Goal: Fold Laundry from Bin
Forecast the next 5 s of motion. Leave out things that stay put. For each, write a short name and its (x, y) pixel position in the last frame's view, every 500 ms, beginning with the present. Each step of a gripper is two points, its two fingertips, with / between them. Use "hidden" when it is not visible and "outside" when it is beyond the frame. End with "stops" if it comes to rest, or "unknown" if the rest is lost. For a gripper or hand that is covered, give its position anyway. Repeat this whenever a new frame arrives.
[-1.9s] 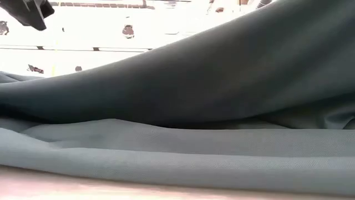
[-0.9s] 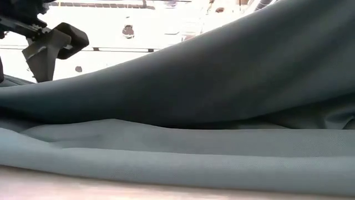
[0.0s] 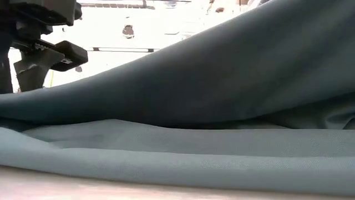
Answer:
gray-green pants: (202, 111) (201, 113) (196, 105) (191, 106) (187, 114) (182, 126) (176, 137) (175, 139) (175, 140) (175, 140) (173, 136)
robot's left gripper: (27, 107)/(6, 106) (25, 72)/(25, 72) outside outside outside outside outside outside (80, 71)/(76, 70) (49, 120)/(46, 120) (46, 122)/(42, 123)

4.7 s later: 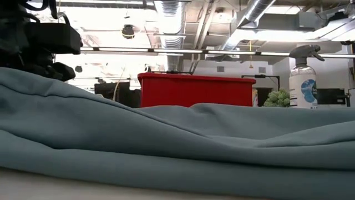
gray-green pants: (175, 140) (172, 134) (169, 127) stops
robot's left gripper: (49, 120)/(45, 121) (42, 123)/(38, 124) (42, 124)/(38, 125) (43, 123)/(39, 124) (51, 115)/(48, 116) (81, 83)/(82, 83) (54, 131)/(54, 131) (48, 136)/(48, 136) (53, 135)/(53, 135) (53, 135)/(53, 135) (56, 134)/(56, 134)
robot's right gripper: outside outside (348, 145)/(349, 141) (297, 87)/(299, 86) (272, 90)/(274, 90) (280, 117)/(280, 117) (284, 120)/(285, 120) (337, 140)/(338, 140) (340, 99)/(350, 98) (289, 95)/(304, 94) (268, 124)/(283, 122)

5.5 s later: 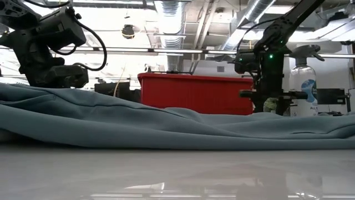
gray-green pants: (168, 125) (168, 125) (168, 125) (175, 122) (175, 122) (176, 121) (175, 123) stops
robot's left gripper: (61, 133)/(61, 133) (61, 132)/(61, 132) (61, 132)/(61, 132) (56, 134)/(56, 134) (34, 138)/(34, 138) (13, 134)/(13, 134) (2, 132)/(2, 132) (49, 90)/(49, 90) outside outside outside
robot's right gripper: (261, 123)/(276, 124) (263, 137)/(277, 137) (263, 113)/(264, 113) (309, 73)/(309, 73) (334, 52)/(335, 52) outside outside outside outside outside outside

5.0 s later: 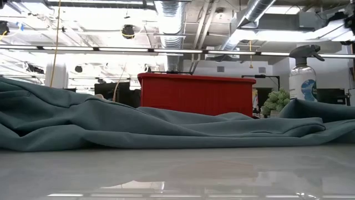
gray-green pants: (173, 124) (173, 124) (173, 124) (173, 124) (173, 124) (173, 124) (175, 124) (176, 123) (180, 121) (185, 118) (190, 115)
robot's left gripper: outside outside outside outside outside outside outside outside outside (210, 32)/(210, 32) (254, 67)/(254, 67)
robot's right gripper: outside outside outside outside outside outside outside outside outside outside (336, 23)/(336, 23)

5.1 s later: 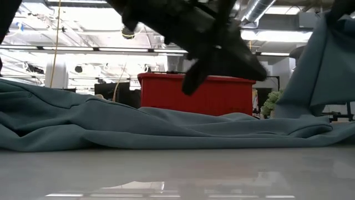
gray-green pants: (191, 114) (190, 111) (180, 113) (178, 114) (176, 116) (174, 116) (174, 116) (175, 114) (176, 112) (177, 110) (169, 111)
robot's left gripper: (266, 74)/(266, 74) (280, 121)/(280, 121) (267, 136)/(267, 136) (269, 137)/(269, 137) (270, 144)/(270, 144) (268, 141)/(268, 141) (249, 84)/(249, 84) (204, 144)/(204, 144) (205, 139)/(205, 139) (173, 3)/(173, 3) outside
robot's right gripper: (334, 22)/(334, 22) outside outside outside outside outside outside outside outside outside (137, 33)/(137, 33)

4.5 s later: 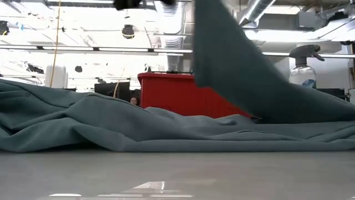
gray-green pants: (177, 110) (169, 111) (161, 113) (155, 119) (153, 119) (153, 119) (153, 120) (153, 121) (154, 120) (154, 115) (155, 112)
robot's left gripper: (173, 3)/(173, 3) outside outside outside outside outside outside outside outside outside outside
robot's right gripper: outside (137, 33)/(137, 33) outside (125, 29)/(121, 31) (164, 69)/(145, 62) (121, 69)/(125, 75) (134, 92)/(139, 98) (131, 121)/(137, 126) (134, 98)/(135, 98) (107, 43)/(107, 43) (120, 30)/(120, 30)

